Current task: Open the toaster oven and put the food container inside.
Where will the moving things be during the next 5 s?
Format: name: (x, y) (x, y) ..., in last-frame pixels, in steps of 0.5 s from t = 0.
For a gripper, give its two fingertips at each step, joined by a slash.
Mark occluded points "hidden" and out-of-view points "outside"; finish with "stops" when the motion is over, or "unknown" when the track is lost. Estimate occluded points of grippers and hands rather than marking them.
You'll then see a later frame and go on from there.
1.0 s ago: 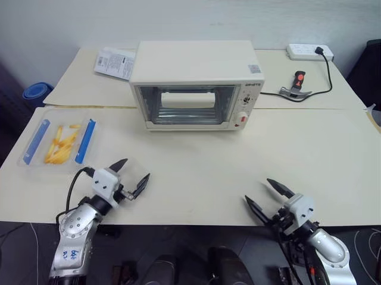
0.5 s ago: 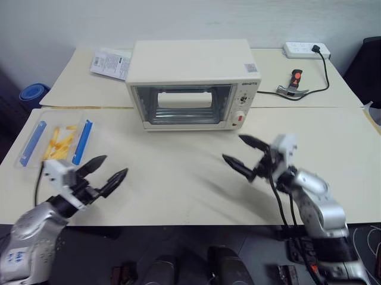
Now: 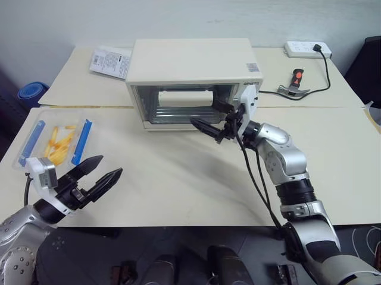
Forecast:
glass toaster oven door with white handle: (185, 106) (185, 124) (182, 140) (183, 153) stops
clear food container with blue clips and fries: (55, 141) (54, 141) (51, 142) (54, 142) (63, 138) (56, 141) (58, 141) (63, 140) (132, 138) (180, 137) (185, 139)
left gripper: (103, 156)/(123, 168) (115, 141)/(130, 149) (148, 124)/(150, 126) (145, 160)/(147, 162) (14, 208)/(37, 199) (29, 167)/(37, 168) (39, 159)/(43, 162) (40, 157)/(44, 160) (102, 140)/(105, 143) (149, 130)/(150, 134) (156, 148)/(157, 151)
right gripper: (190, 119)/(208, 99) (192, 155)/(208, 131) (199, 180)/(208, 152) (235, 172)/(251, 145) (214, 167)/(225, 135) (208, 172)/(216, 138) (205, 169)/(214, 135) (204, 164)/(214, 130) (218, 169)/(231, 139) (225, 174)/(240, 148) (216, 175)/(225, 160)

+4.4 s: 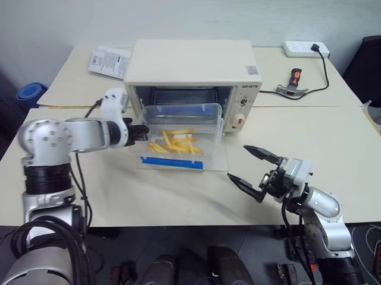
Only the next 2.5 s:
clear food container with blue clips and fries: (179, 137) (184, 138) (190, 140) (191, 128) (186, 106) (180, 106)
left gripper: (148, 127)/(149, 131) (154, 144)/(156, 147) (161, 161)/(162, 164) (170, 153)/(172, 155) (161, 127)/(164, 131) (121, 146)/(129, 159)
right gripper: (227, 173)/(243, 146) (218, 175)/(228, 158) (209, 176)/(213, 169) (210, 154)/(211, 152) (210, 130)/(211, 128) (236, 153)/(237, 151)

